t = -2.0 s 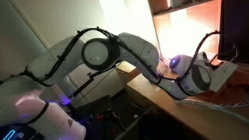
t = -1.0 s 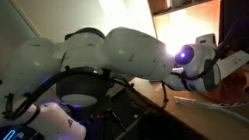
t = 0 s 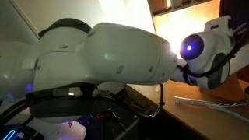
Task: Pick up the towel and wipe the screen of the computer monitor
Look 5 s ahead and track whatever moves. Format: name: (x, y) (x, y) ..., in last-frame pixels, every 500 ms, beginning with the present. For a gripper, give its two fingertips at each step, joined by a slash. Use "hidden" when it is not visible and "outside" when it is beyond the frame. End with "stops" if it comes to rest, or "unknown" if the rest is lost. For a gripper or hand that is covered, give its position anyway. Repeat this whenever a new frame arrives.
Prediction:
orange towel: (230, 79) (231, 68) (231, 57) (229, 46) (228, 35) (232, 48) (236, 60) (228, 48) (230, 46) (233, 56) (236, 65)
gripper: (240, 41)/(239, 42) outside outside outside outside outside outside outside outside outside outside

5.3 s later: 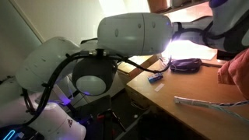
orange towel: (238, 72) (242, 71) (242, 67) (237, 63) (236, 65) (235, 67) (239, 73) (242, 79) (242, 76) (237, 78) (233, 79)
gripper: outside outside outside outside outside/(247, 19) outside outside outside outside outside (234, 51)/(234, 52)

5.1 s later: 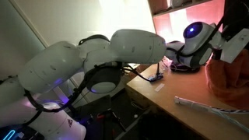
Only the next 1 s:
orange towel: (231, 80) (230, 81) (226, 86)
gripper: (230, 52)/(229, 52) (226, 53)/(226, 54) (221, 58)/(217, 65)

